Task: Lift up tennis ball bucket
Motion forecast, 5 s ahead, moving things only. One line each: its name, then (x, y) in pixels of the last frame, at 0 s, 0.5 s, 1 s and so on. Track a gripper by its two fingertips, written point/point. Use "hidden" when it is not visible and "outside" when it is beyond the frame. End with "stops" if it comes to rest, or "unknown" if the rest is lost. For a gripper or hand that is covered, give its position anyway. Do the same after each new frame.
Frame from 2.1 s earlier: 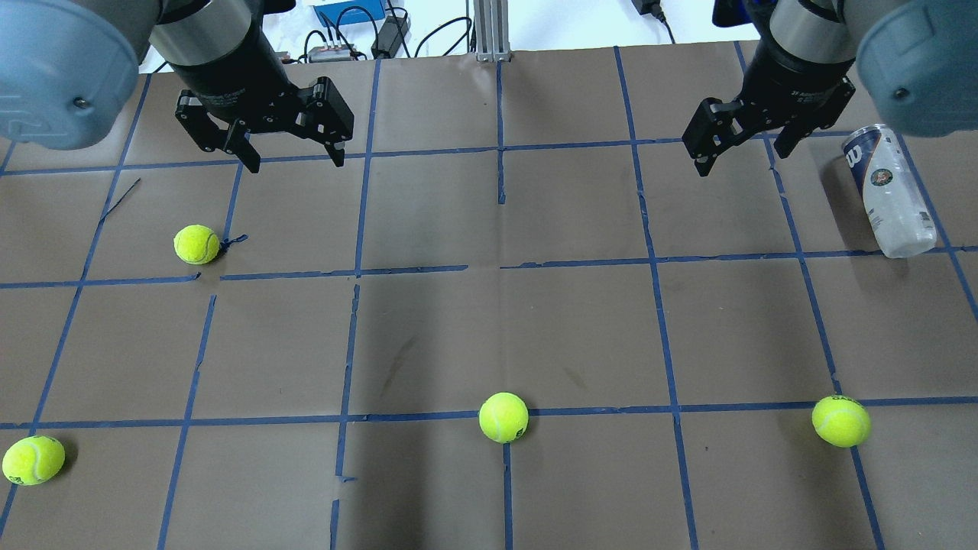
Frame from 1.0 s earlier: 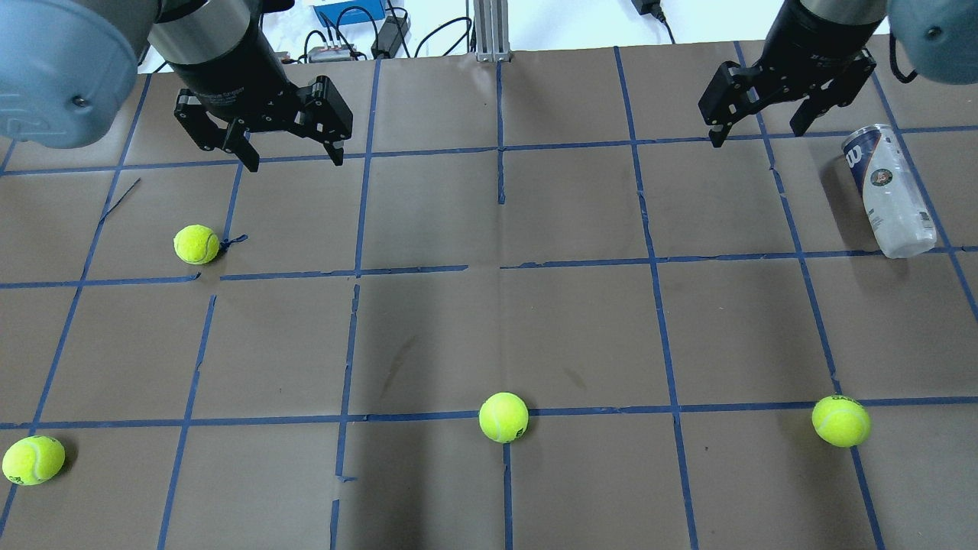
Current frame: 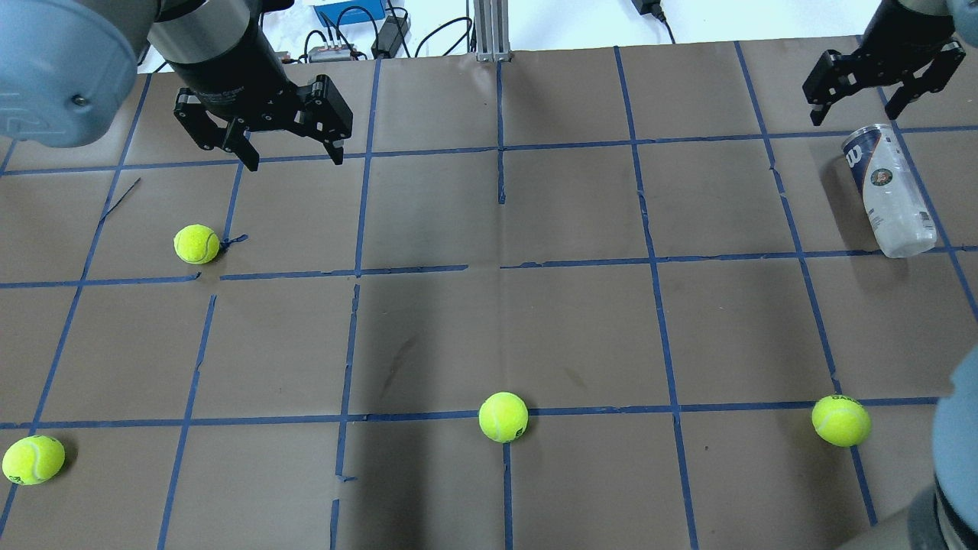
clear tennis ball can with white and blue label: (889, 189) (889, 189) (889, 189) (889, 189) (889, 189) (890, 191) (895, 181) (824, 155) (684, 161) (549, 207) (495, 240)
robot's right gripper: (823, 120)/(892, 114) (889, 115)/(953, 103) (887, 105)/(948, 94) (857, 105)/(912, 98) (849, 128)/(903, 121) (839, 151)/(888, 144) (848, 146)/(888, 139) (779, 90)/(817, 72) (589, 144)/(611, 111) (457, 235)/(460, 195) (446, 257)/(442, 217)

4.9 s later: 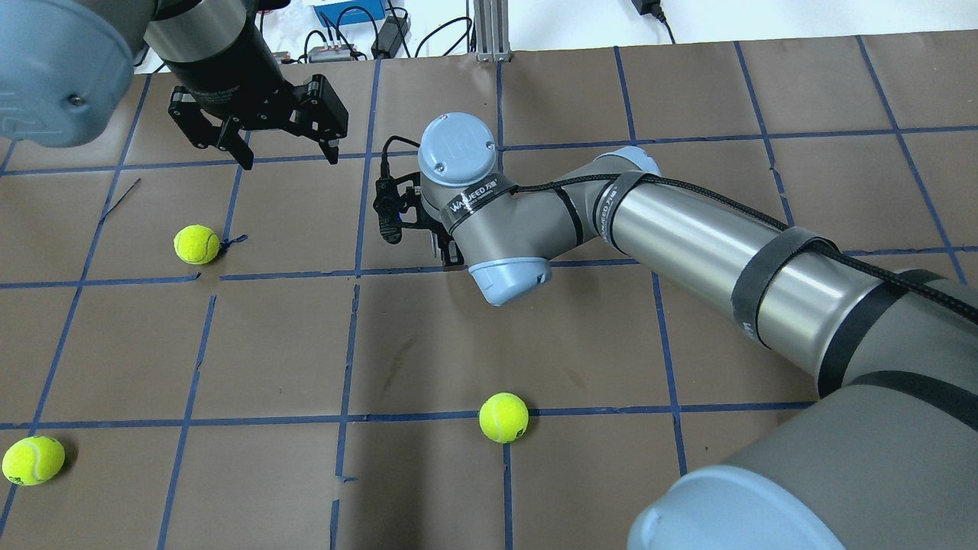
clear tennis ball can with white and blue label: (497, 238) (490, 242) (487, 228) (483, 193) (483, 191) (484, 193) (489, 194) (503, 195) (497, 185) (464, 159) (432, 134)
robot's left gripper: (253, 162)/(331, 157) (248, 164)/(326, 160) (218, 160)/(295, 148) (264, 185)/(326, 166) (343, 185)/(390, 164) (381, 202)/(420, 180) (397, 198)/(431, 177) (434, 203)/(457, 188) (468, 167)/(472, 164) (477, 119)/(479, 117) (434, 87)/(438, 86)
robot's right gripper: (448, 255)/(444, 215) (441, 259)/(438, 209) (482, 223)/(492, 172) (595, 188)/(626, 146) (655, 186)/(709, 158) (673, 205)/(745, 192) (678, 191)/(759, 195) (680, 188)/(762, 196) (684, 187)/(765, 195) (684, 186)/(766, 194) (693, 182)/(775, 192)

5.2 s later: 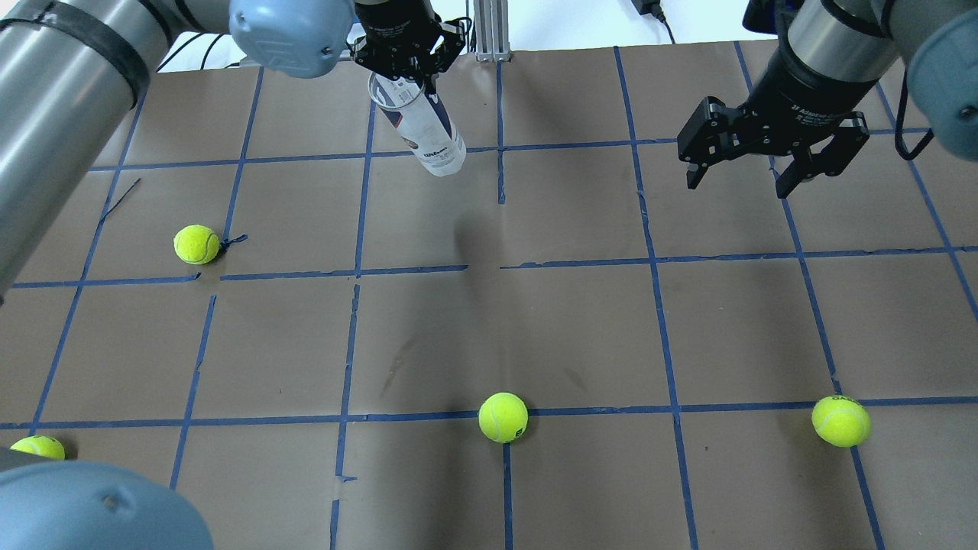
clear tennis ball can with white and blue label: (419, 124) (410, 132) (413, 149) (411, 161) stops
robot's left gripper: (425, 89)/(428, 88) (421, 103)/(425, 103) (429, 124)/(433, 125) (430, 132)/(438, 132) (405, 116)/(447, 119) (328, 110)/(395, 111) (271, 160)/(341, 156) (254, 164)/(330, 159) stops
robot's right gripper: (693, 182)/(775, 191) (700, 181)/(781, 190) (705, 183)/(788, 189) (705, 182)/(788, 188) (704, 180)/(787, 186) (705, 180)/(788, 186) (700, 165)/(783, 170) (709, 156)/(798, 154) (705, 158)/(792, 156) (709, 156)/(795, 155) (726, 147)/(813, 148)

